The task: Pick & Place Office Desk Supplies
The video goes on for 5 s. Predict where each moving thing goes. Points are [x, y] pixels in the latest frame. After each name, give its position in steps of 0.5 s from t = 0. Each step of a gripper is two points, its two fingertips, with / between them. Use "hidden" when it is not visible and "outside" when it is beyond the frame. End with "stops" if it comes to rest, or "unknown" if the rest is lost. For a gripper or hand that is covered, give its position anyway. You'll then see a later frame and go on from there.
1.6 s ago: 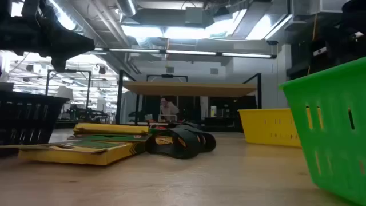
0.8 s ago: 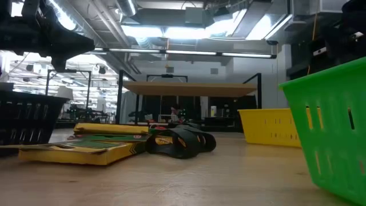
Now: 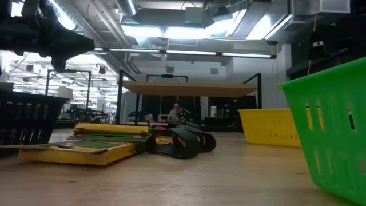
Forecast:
robot's left gripper: [94, 52]/[94, 48] [94, 52]/[94, 48] [95, 42]/[95, 37] [91, 25]/[90, 19] [89, 22]/[88, 16] outside [104, 10]/[105, 7] [106, 53]/[106, 51] [113, 77]/[119, 67] [89, 99]/[97, 89] [85, 100]/[94, 89]
robot's right gripper: [329, 33]/[311, 38] outside/[306, 2] outside [283, 22]/[280, 34] [255, 6]/[256, 18] [217, 5]/[221, 14] [199, 21]/[206, 29] [184, 42]/[198, 55] [183, 61]/[201, 76] [181, 110]/[197, 118] [172, 126]/[188, 134]

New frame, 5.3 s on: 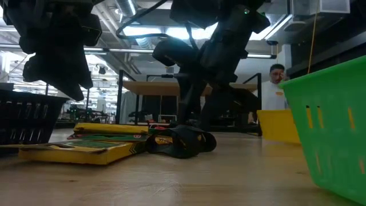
black rubber band: [188, 130] [176, 106] [183, 67] [249, 42] hidden hidden hidden hidden hidden hidden hidden
robot's left gripper: [85, 100]/[93, 90] [85, 100]/[94, 90] [97, 94]/[107, 83] [112, 78]/[122, 67] [137, 61]/[145, 47] [155, 49]/[161, 34] [154, 44]/[160, 28] [134, 29]/[140, 15] [95, 45]/[97, 31] [81, 73]/[82, 62] [77, 79]/[79, 68]
robot's right gripper: [172, 132]/[187, 139] [177, 134]/[178, 134] [163, 58]/[163, 58] [249, 30]/[249, 30] [301, 101]/[301, 101] [302, 112]/[313, 115] [262, 77]/[277, 86] [196, 91]/[209, 101] [169, 97]/[182, 106] [162, 113]/[173, 121] [159, 110]/[170, 118]

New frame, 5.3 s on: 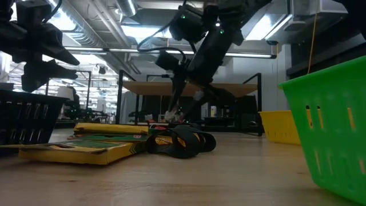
black rubber band: [176, 129] [176, 129] [173, 121] [185, 26] [273, 25] hidden hidden [294, 136] stops
robot's left gripper: [77, 79]/[79, 68] [77, 79]/[79, 68] [77, 78]/[79, 67] [85, 66]/[87, 54] [87, 63]/[88, 51] [85, 65]/[87, 53] [85, 66]/[86, 54] [85, 67]/[87, 55] [85, 66]/[87, 54] [82, 70]/[84, 58] [80, 77]/[83, 65]
robot's right gripper: [166, 116]/[178, 122] [160, 130]/[172, 136] [166, 130]/[166, 131] [166, 26]/[166, 26] [274, 33]/[274, 33] [304, 111]/[304, 111] [301, 111]/[311, 116] [293, 99]/[311, 108] [235, 55]/[246, 69] [173, 87]/[184, 104] [175, 113]/[188, 126]

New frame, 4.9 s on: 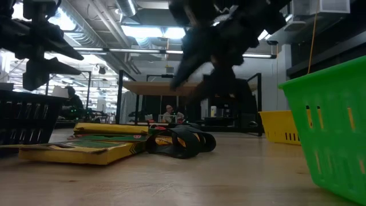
black rubber band: [191, 134] [191, 134] [198, 99] [205, 62] [210, 38] hidden hidden hidden hidden hidden hidden
robot's left gripper: [80, 75]/[83, 64] [79, 79]/[82, 67] [79, 79]/[82, 67] [86, 69]/[88, 56] [89, 64]/[90, 52] [91, 61]/[92, 49] [91, 61]/[92, 49] [91, 61]/[92, 49] [91, 61]/[92, 49] [90, 61]/[91, 48] [88, 65]/[90, 53]
robot's right gripper: [167, 102]/[179, 116] [176, 122]/[189, 134] [171, 135]/[175, 139] [149, 78]/[150, 78] [242, 41]/[242, 41] [298, 90]/[298, 90] [301, 127]/[304, 128] [298, 115]/[318, 122] [255, 55]/[270, 66] [199, 50]/[207, 69] [188, 96]/[185, 110]

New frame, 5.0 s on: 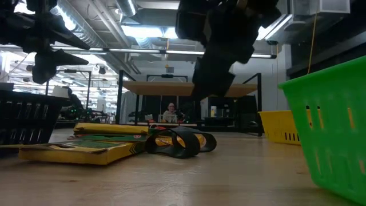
black rubber band: [194, 140] [194, 140] [195, 140] [195, 139] [196, 116] [196, 45] hidden hidden hidden hidden hidden
robot's left gripper: [88, 65]/[90, 53] [88, 69]/[90, 57] [88, 68]/[90, 57] [88, 69]/[90, 57] [88, 69]/[91, 57] [89, 69]/[91, 57] [88, 51]/[86, 36] [101, 14]/outside [103, 16]/[100, 2] [105, 19]/[102, 5] [106, 27]/[103, 14]
robot's right gripper: [187, 99]/[184, 112] [193, 113]/[191, 124] [183, 117]/[183, 129] [185, 153]/[185, 158] [175, 133]/[176, 133] [198, 43]/[198, 44] [273, 41]/[273, 41] [299, 101]/[299, 101] [307, 118]/[310, 119] [297, 116]/[317, 120] [218, 49]/[233, 67]

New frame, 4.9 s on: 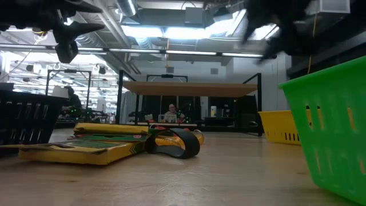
black rubber band: [173, 143] [173, 143] [173, 143] [173, 143] [173, 143] [175, 149] [172, 147] [173, 144] [173, 144] [172, 144] [179, 133]
robot's left gripper: [105, 26]/[103, 13] [107, 29]/[105, 16] [105, 40]/[104, 28] [102, 37]/[100, 23] [101, 39]/[99, 26] [100, 42]/[99, 30] stops
robot's right gripper: [231, 55]/[246, 71] [166, 67]/[182, 89] [154, 123]/[179, 139] [144, 115]/[173, 134] [146, 116]/[173, 134] [145, 141]/[173, 156] [159, 147]/[160, 148] [164, 89]/[164, 89] [142, 110]/[173, 131] [148, 153]/[180, 166] [163, 154]/[164, 154]

